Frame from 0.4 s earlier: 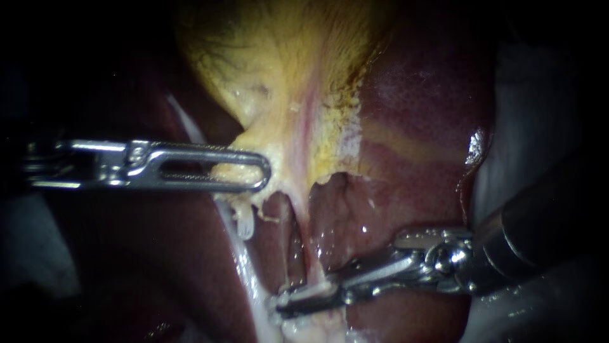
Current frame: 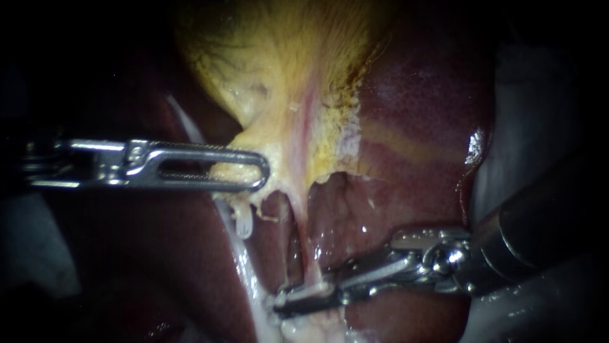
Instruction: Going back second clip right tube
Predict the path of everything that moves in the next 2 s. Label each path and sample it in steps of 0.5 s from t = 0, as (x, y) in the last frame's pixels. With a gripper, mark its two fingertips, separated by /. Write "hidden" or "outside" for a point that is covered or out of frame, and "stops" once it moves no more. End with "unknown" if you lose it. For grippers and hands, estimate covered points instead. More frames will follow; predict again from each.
yellow gallbladder: (285, 84) (283, 81) (283, 81) (285, 80) (295, 76)
white surgical clip: (304, 293) (302, 272) (301, 272) (304, 269) (315, 262)
left gripper: (269, 170)/(265, 175) (267, 167)/(264, 173) (265, 166)/(262, 172) (275, 167)/(271, 173) (305, 171)/(301, 177)
right gripper: (273, 298)/(276, 312) (282, 235)/(272, 290) (342, 199)/(339, 260) (379, 148)/(379, 214) (377, 148)/(377, 213)

